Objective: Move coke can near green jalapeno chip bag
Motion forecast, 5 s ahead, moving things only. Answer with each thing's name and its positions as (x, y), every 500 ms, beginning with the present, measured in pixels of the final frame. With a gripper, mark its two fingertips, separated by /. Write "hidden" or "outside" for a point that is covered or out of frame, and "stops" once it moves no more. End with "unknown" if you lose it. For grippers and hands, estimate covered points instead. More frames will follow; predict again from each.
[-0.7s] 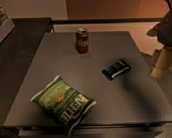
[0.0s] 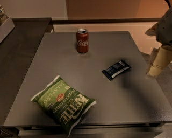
robot gripper with beige fingers: (150, 76)/(146, 33) (138, 71)/(139, 32) (126, 65)/(131, 30) (115, 57)/(122, 27) (104, 51)/(114, 24) (96, 48)/(106, 25) (88, 45)/(98, 25) (82, 45)/(91, 26) (79, 46)/(87, 28) (76, 46)/(85, 29) (77, 43)/(81, 34)

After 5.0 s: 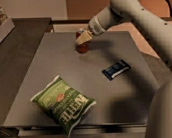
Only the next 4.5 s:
red Coca-Cola can: (82, 41) (85, 40) (88, 42) (90, 46) (89, 50) (87, 53) (86, 56) (83, 60) (81, 63) (80, 65)
robot gripper with beige fingers: (77, 43)/(81, 34) (80, 41)/(84, 33) (83, 44)/(87, 34) (86, 49)/(89, 37) (86, 53)/(88, 41) (85, 56)/(86, 43) (83, 60)/(84, 46) (80, 64)/(81, 50) (79, 67)/(79, 53) (78, 69)/(78, 55)

